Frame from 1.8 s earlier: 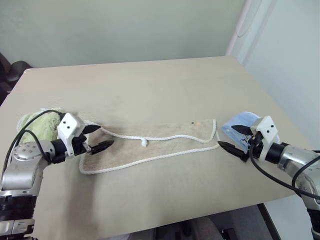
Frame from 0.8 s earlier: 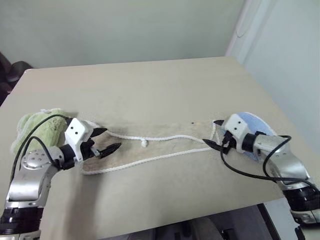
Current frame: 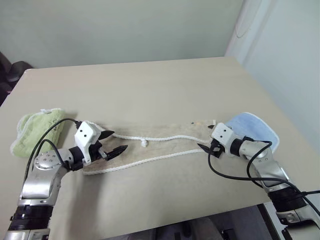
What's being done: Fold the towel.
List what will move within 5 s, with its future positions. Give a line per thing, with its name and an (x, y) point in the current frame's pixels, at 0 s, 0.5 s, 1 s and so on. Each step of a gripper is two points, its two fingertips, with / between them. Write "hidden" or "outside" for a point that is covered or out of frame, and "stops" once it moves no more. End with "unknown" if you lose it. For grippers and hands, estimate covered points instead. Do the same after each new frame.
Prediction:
beige towel with white trim: (146, 143) (146, 142) (146, 142) (146, 142) (145, 142) (145, 142) (145, 142) (146, 142) (159, 96) (163, 89) (152, 134)
left gripper: (114, 132)/(128, 145) (114, 132)/(128, 145) (114, 128)/(128, 141) (110, 117)/(120, 134) (101, 109)/(102, 130) (95, 115)/(91, 135) (97, 120)/(92, 132) (100, 118)/(98, 119) (94, 74)/(93, 76) (82, 76)/(82, 79) (75, 128)/(75, 131)
right gripper: (207, 127)/(197, 143) (212, 120)/(204, 134) (209, 124)/(207, 130) (208, 127)/(207, 130) (205, 126)/(203, 129) (202, 127)/(201, 130) (203, 127)/(201, 130) (211, 122)/(209, 125) (237, 84)/(235, 86) (245, 84)/(243, 86) (227, 133)/(225, 136)

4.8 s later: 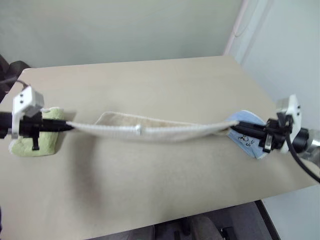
beige towel with white trim: (153, 130) (150, 140) (151, 117) (153, 88) (158, 137) (154, 139) (153, 139) (155, 138) stops
left gripper: (73, 125)/(73, 128) (77, 133)/(77, 135) (77, 106)/(77, 109) (78, 76)/(78, 79) (86, 146)/(86, 149) (90, 137)/(90, 140) (94, 133)/(95, 137) (94, 130)/(99, 139) (94, 128)/(103, 141) (79, 111)/(94, 122) (96, 101)/(110, 111)
right gripper: (232, 124)/(230, 127) (219, 146)/(217, 149) (226, 109)/(224, 111) (235, 58)/(234, 59) (232, 137)/(230, 140) (228, 131)/(226, 134) (224, 123)/(221, 126) (221, 117)/(216, 125) (219, 111)/(211, 123) (229, 101)/(218, 112) (220, 123)/(214, 123)

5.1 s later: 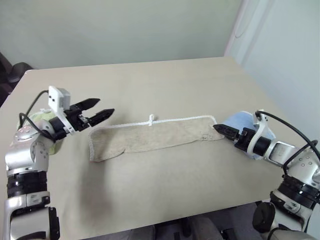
beige towel with white trim: (156, 136) (155, 136) (154, 136) (156, 135) (158, 135) (162, 134) (156, 136) (152, 138) stops
left gripper: (101, 100)/(114, 109) (122, 110)/(134, 122) (139, 119)/(150, 133) (138, 124)/(148, 138) (137, 128)/(147, 143) (135, 127)/(145, 141) (135, 126)/(145, 140) (136, 127)/(147, 141) (139, 128)/(149, 142) (140, 129)/(150, 143) (139, 131)/(149, 144)
right gripper: (217, 129)/(213, 126) (216, 135)/(211, 127) (215, 138)/(209, 124) (216, 133)/(211, 123) (217, 127)/(215, 125) (213, 121)/(211, 120) (186, 128)/(184, 128) (175, 136)/(174, 136) (175, 134)/(172, 138) (180, 123)/(171, 139) (201, 115)/(191, 124)

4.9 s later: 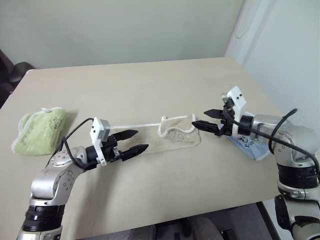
left gripper: (138, 131)/(149, 145) (140, 128)/(151, 142) (140, 130)/(150, 143) (139, 130)/(150, 143) (139, 130)/(150, 144) (140, 130)/(151, 143) (141, 128)/(151, 142) (129, 134)/(142, 140) (118, 140)/(133, 139) (108, 150)/(121, 138) (102, 154)/(111, 143)
right gripper: (203, 113)/(191, 123) (192, 127)/(187, 126) (187, 125)/(184, 122) (172, 117)/(170, 115) (166, 121)/(164, 119) (169, 121)/(166, 120) (177, 119)/(174, 122) (179, 115)/(173, 122) (182, 111)/(172, 122) (180, 110)/(169, 123) (176, 112)/(166, 125)

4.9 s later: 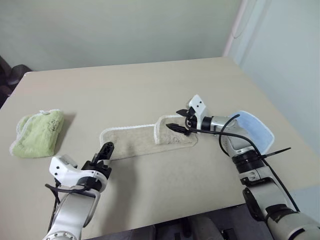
beige towel with white trim: (150, 137) (150, 137) (150, 137) (153, 134) (155, 130) (165, 128) (175, 130) (179, 132) stops
left gripper: (102, 154)/(111, 143) (103, 154)/(111, 143) (105, 151)/(112, 141) (111, 138)/(116, 131) (117, 126)/(121, 122) (144, 120)/(146, 119) (189, 127)/(190, 128) (195, 140)/(198, 142) (179, 118)/(196, 127) (170, 113)/(173, 115) (173, 125)/(175, 127)
right gripper: (176, 112)/(166, 125) (177, 113)/(166, 126) (178, 114)/(168, 126) (182, 113)/(171, 125) (186, 112)/(175, 123) (202, 106)/(189, 115) (225, 103)/(209, 106) (229, 103)/(213, 106) (223, 101)/(207, 106) (194, 108)/(191, 109) (188, 125)/(186, 126)

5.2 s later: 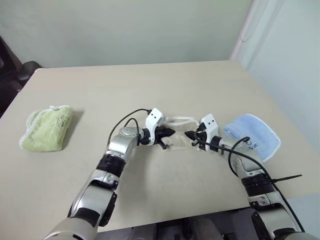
beige towel with white trim: (179, 133) (179, 133) (179, 133) (178, 132) (175, 132) (183, 127) (222, 103) (248, 104) (257, 110) (257, 119) (257, 124)
left gripper: (174, 130)/(175, 132) (154, 105)/(156, 106) (148, 116)/(153, 117) (140, 118)/(152, 122) (140, 119)/(152, 123) (141, 120)/(153, 124) (143, 120)/(155, 123) (147, 119)/(159, 122) (150, 119)/(162, 122) stops
right gripper: (186, 132)/(185, 133) (203, 112)/(198, 115) (206, 115)/(194, 121) (197, 133)/(189, 130) (184, 136)/(178, 134) (191, 129)/(189, 128) (228, 105)/(226, 103) (254, 105)/(253, 104) (263, 112)/(262, 110) (265, 127)/(262, 119) (265, 136)/(260, 121)

